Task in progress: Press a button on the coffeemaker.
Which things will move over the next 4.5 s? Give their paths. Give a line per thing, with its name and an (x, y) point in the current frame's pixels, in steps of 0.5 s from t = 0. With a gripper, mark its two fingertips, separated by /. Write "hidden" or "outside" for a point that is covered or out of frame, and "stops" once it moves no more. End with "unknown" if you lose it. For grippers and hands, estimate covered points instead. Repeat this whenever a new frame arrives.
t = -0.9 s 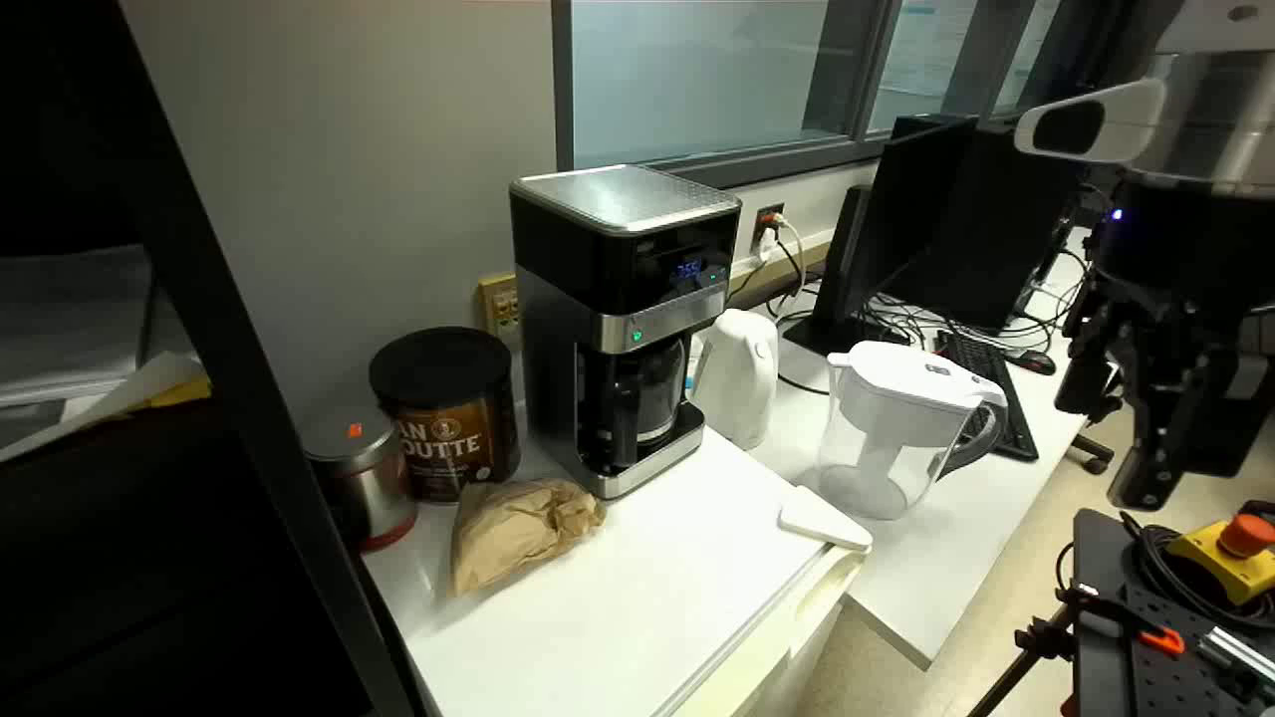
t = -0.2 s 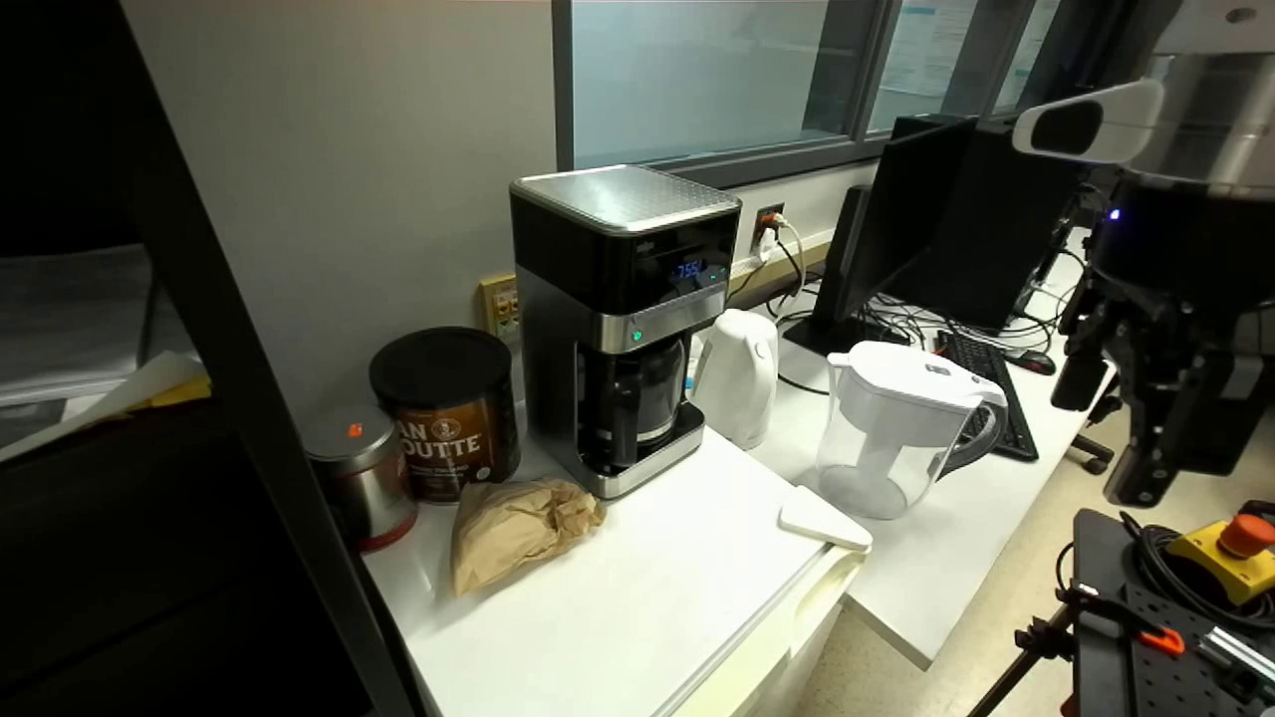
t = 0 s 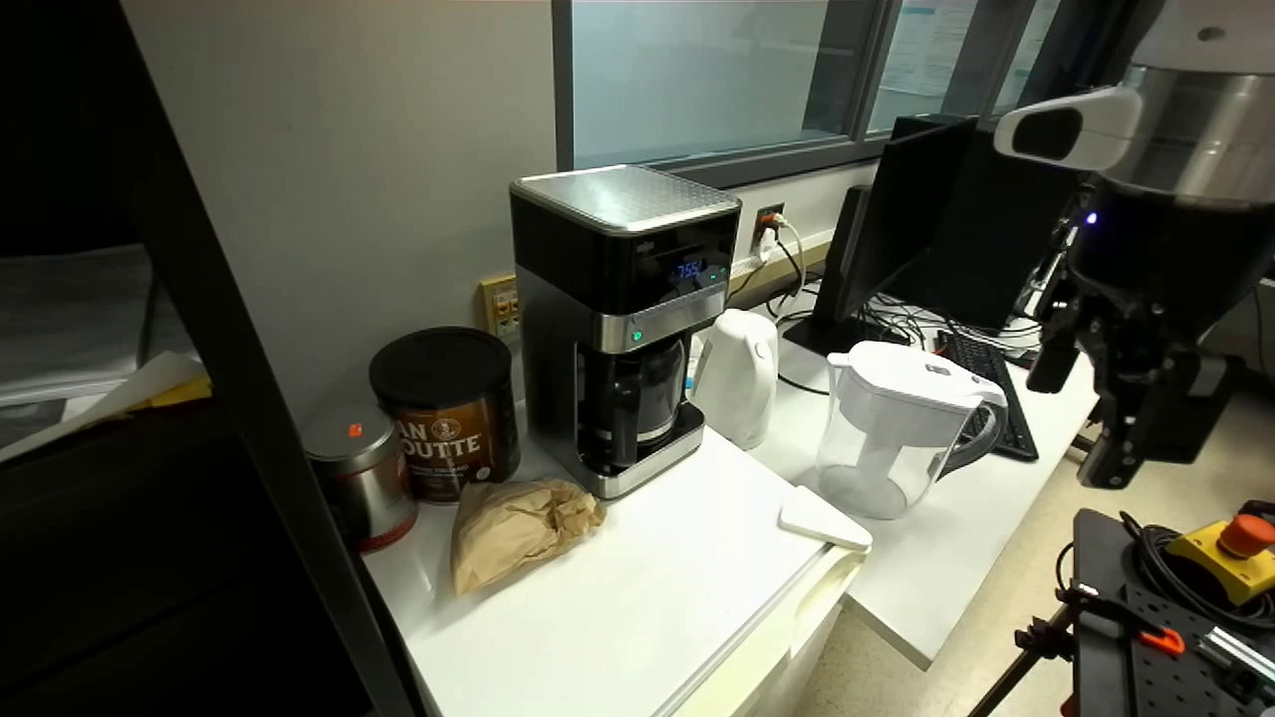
black robot gripper: (1042, 386)/(1102, 480) (925, 314)/(953, 388) (839, 307)/(851, 331) (795, 303)/(805, 321) (751, 300)/(759, 311) (724, 295)/(731, 303) (708, 289)/(714, 296) (718, 291)/(724, 297) (746, 297)/(752, 305) (773, 303)/(779, 313)

